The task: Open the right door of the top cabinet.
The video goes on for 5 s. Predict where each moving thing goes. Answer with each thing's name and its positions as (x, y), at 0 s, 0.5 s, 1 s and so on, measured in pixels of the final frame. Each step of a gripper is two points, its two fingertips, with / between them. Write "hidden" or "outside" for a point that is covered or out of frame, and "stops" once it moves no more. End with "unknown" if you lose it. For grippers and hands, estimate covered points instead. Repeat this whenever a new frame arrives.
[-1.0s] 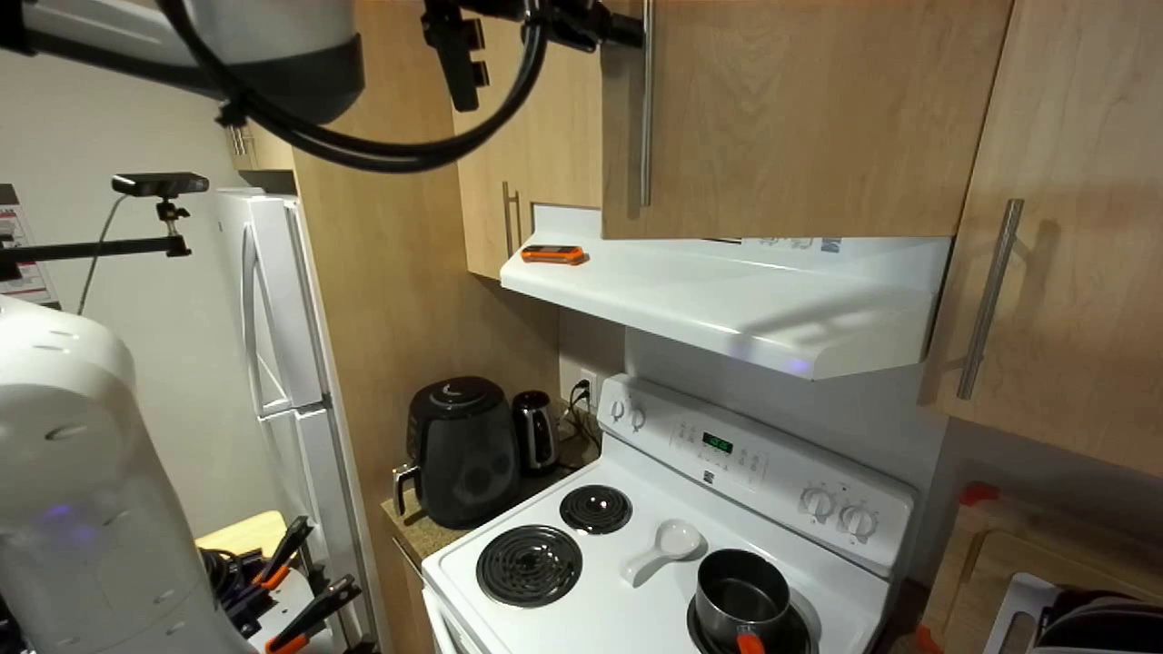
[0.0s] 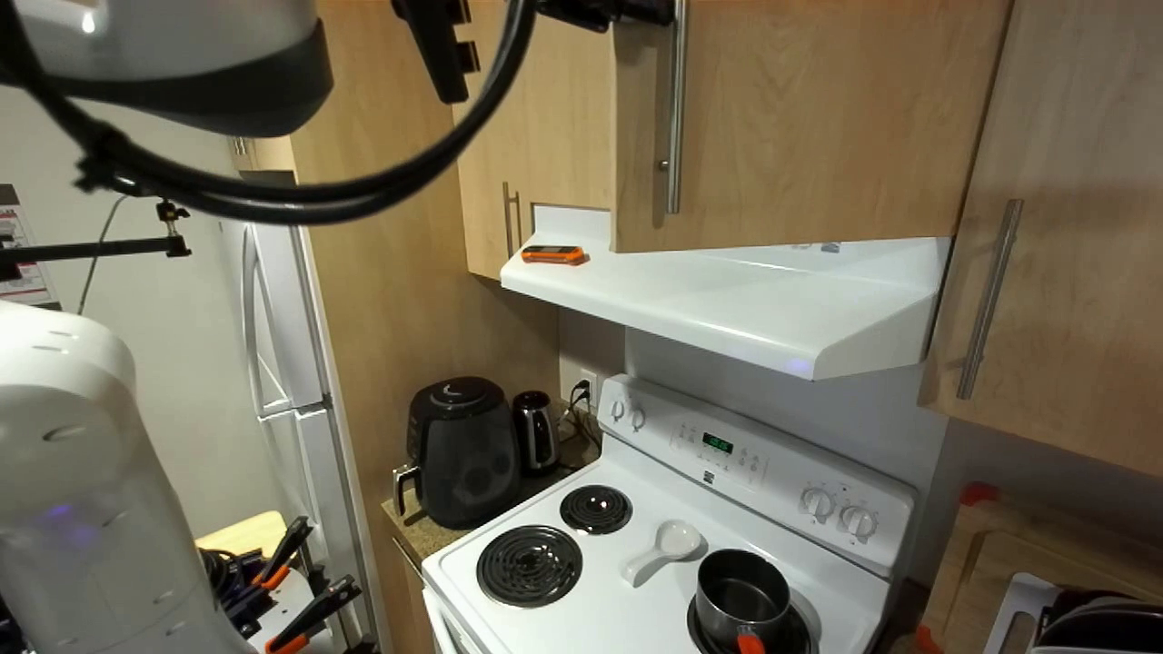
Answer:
wooden cabinet door with metal handle: (801, 116) (833, 121) (864, 126) (883, 129) (890, 130) (909, 133) stops
gripper: outside/(677, 6) outside outside outside outside outside outside outside outside/(501, 43) (545, 72)/(528, 98) (583, 107)/(557, 119)

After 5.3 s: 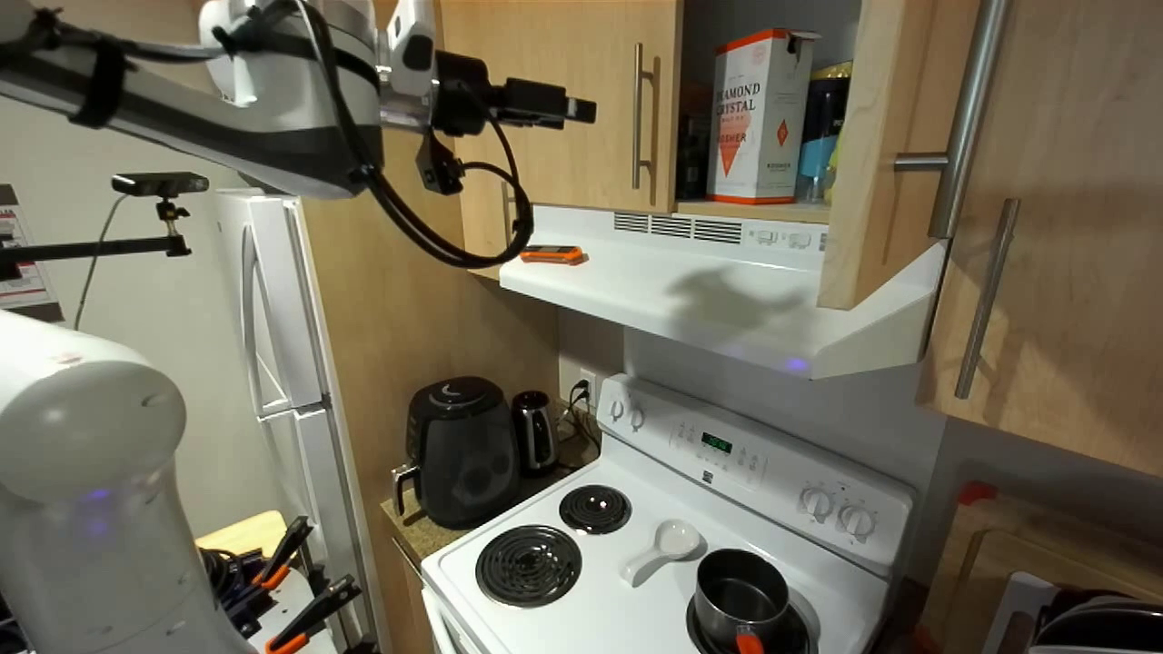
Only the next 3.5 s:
gripper: (593, 113)/(564, 119) (611, 111)/(581, 116) (631, 99)/(598, 107) (647, 81)/(612, 90) (653, 86)/(615, 89) stops

